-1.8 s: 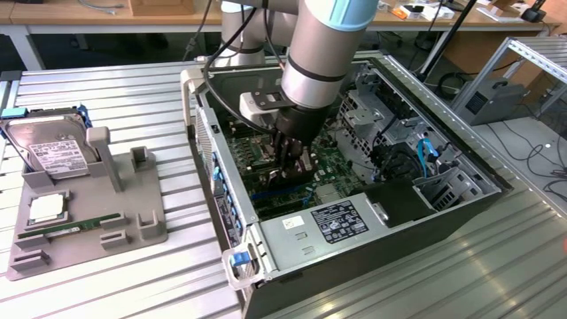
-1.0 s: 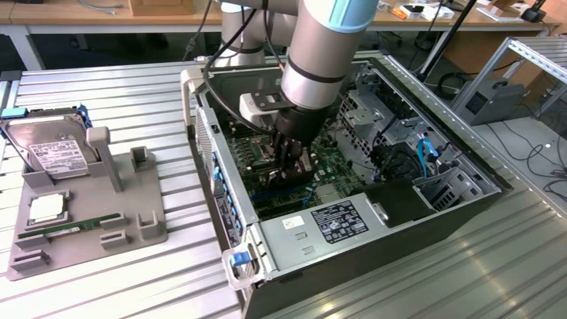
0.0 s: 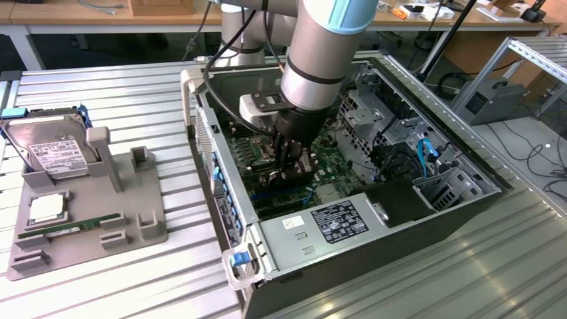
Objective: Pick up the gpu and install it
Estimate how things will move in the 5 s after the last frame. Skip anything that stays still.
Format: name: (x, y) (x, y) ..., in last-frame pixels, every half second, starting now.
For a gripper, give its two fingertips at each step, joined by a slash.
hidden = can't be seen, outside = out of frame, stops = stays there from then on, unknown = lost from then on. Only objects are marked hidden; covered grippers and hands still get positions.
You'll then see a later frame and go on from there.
gripper: (277, 173)/(280, 181) (276, 174)/(280, 181) (276, 174)/(280, 182) (276, 174)/(280, 182) (275, 171)/(281, 184) (274, 168)/(283, 187) (274, 164)/(284, 185) (276, 151)/(286, 173) (281, 136)/(284, 142) (283, 136)/(283, 136) (272, 146)/(272, 146)

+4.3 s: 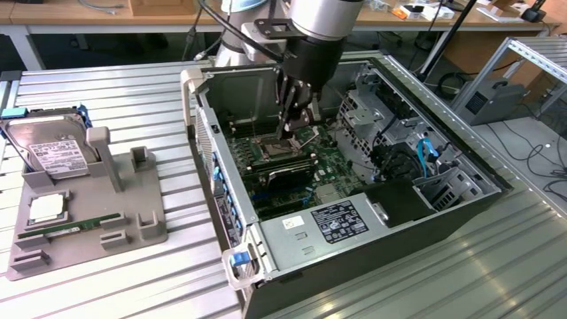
gripper: (283, 136)/(283, 136) (278, 142)/(278, 142) (267, 152)/(268, 152) (264, 161)/(265, 161) (262, 166)/(262, 166) (261, 169)/(261, 169) (261, 171)/(261, 171) (260, 175)/(260, 176) stops

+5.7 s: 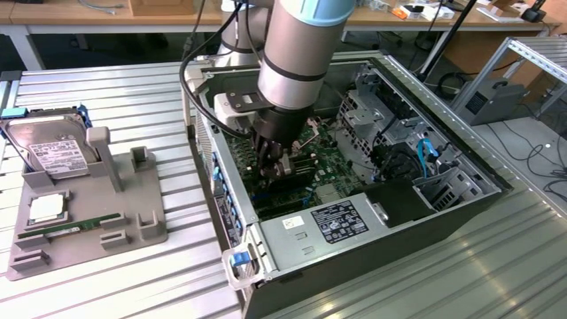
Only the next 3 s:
gripper: (261, 180)/(262, 180) (266, 179)/(266, 179) (272, 178)/(272, 179) (277, 177)/(278, 177) (282, 172)/(282, 172) (299, 168)/(300, 168) (318, 163)/(318, 163)

